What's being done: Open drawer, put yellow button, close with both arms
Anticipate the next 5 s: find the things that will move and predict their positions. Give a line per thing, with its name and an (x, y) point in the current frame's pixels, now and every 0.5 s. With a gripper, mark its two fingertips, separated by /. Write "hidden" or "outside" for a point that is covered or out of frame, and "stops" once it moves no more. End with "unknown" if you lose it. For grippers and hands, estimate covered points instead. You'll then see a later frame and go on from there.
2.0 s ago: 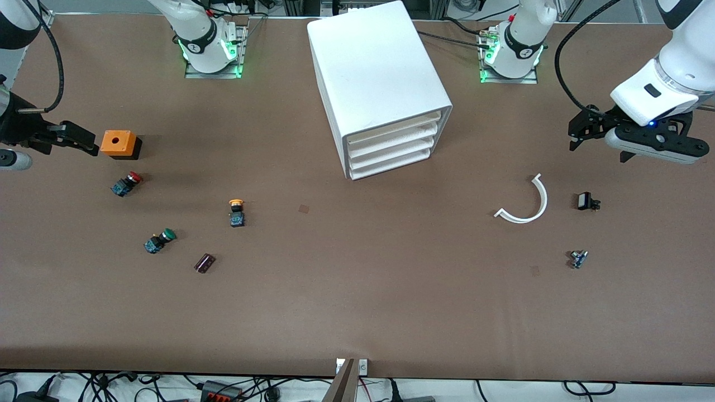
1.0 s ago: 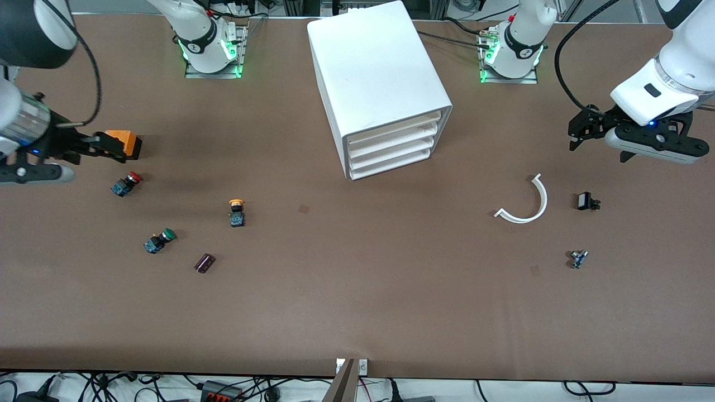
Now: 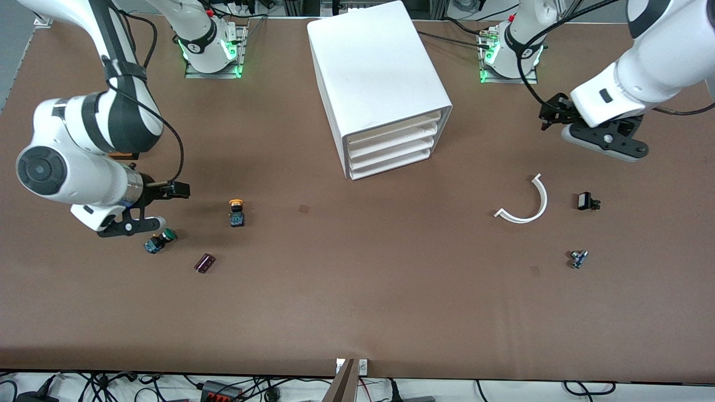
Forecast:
yellow button: (237, 212) (237, 212) (237, 212) (237, 212) (237, 212) (236, 215) (229, 219) (240, 216) (268, 211) (296, 205) (352, 167)
white drawer: (383, 88) (383, 88) (383, 88) (383, 88) (383, 88) (383, 88) (383, 89) (387, 104) (394, 129) (401, 154) (401, 155)
robot's left gripper: (544, 127)/(585, 141) (500, 98)/(532, 115) (452, 115)/(471, 134) (434, 128)/(438, 147) (425, 135)/(421, 152) (413, 121)/(410, 132) (407, 118)/(406, 119) (411, 138)/(410, 139) (419, 169)/(419, 170) (426, 183)/(427, 186) (447, 191)/(457, 202)
robot's right gripper: (149, 199)/(184, 195) (180, 212)/(211, 207) (205, 215)/(235, 208) (214, 217)/(243, 210) (221, 217)/(248, 211) (229, 216)/(241, 213) (220, 224)/(233, 221) (210, 223)/(224, 220) (227, 227)/(243, 222) (283, 206)/(299, 198) (342, 169)/(357, 162)

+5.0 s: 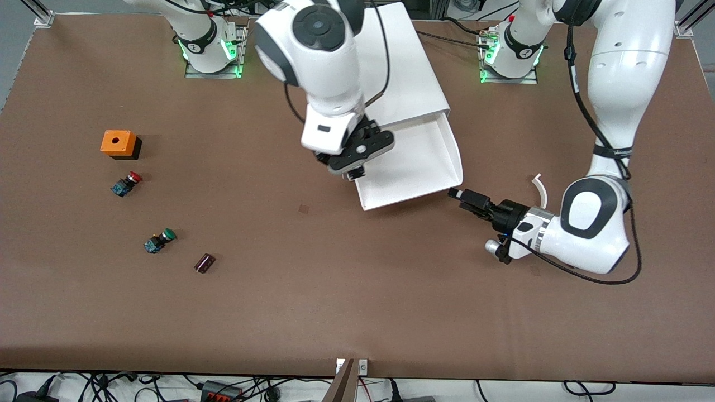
yellow button: (354, 165) (386, 148) (393, 148) (397, 150) (397, 152) (397, 152) (397, 152) (396, 150) (392, 139) (387, 128) hidden
white drawer: (401, 155) (401, 155) (401, 155) (401, 155) (401, 155) (401, 155) (401, 155) (400, 153) (397, 140) (393, 127) (388, 111)
robot's left gripper: (448, 192)/(459, 203) (480, 197)/(503, 213) (516, 214)/(552, 233) (551, 240)/(594, 258) (555, 236)/(600, 253) (549, 229)/(592, 243) (499, 231)/(536, 230) (424, 221)/(458, 219) (407, 211)/(439, 204) (398, 180)/(430, 174) (391, 160)/(423, 155)
robot's right gripper: (344, 168)/(359, 161) (377, 151)/(392, 145) (385, 150)/(399, 145) (386, 155)/(400, 150) (379, 158)/(409, 148) (342, 169)/(379, 163) (247, 207)/(287, 207) (165, 225)/(204, 229) (115, 220)/(154, 226) (55, 202)/(97, 202) (27, 180)/(73, 178)

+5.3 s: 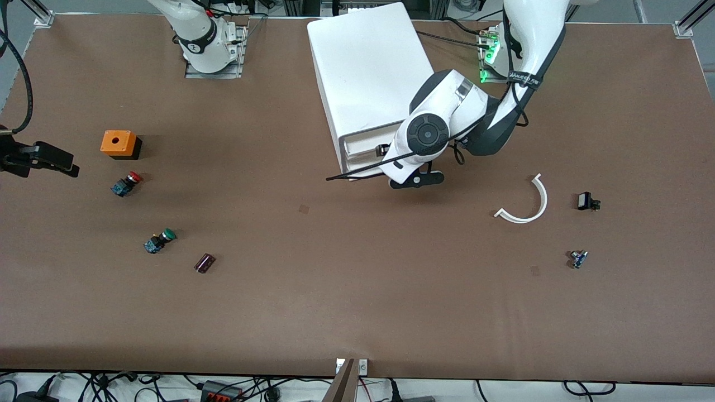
robot's left gripper: (387, 151)/(419, 147) (384, 143)/(416, 140) (384, 142)/(416, 139) (429, 185)/(465, 181) (521, 218)/(563, 224) (562, 187)/(604, 196) (563, 167)/(608, 178) (573, 157)/(620, 167) stops
robot's right gripper: (30, 173)/(75, 173) (36, 149)/(82, 150) (45, 142)/(88, 143) stops

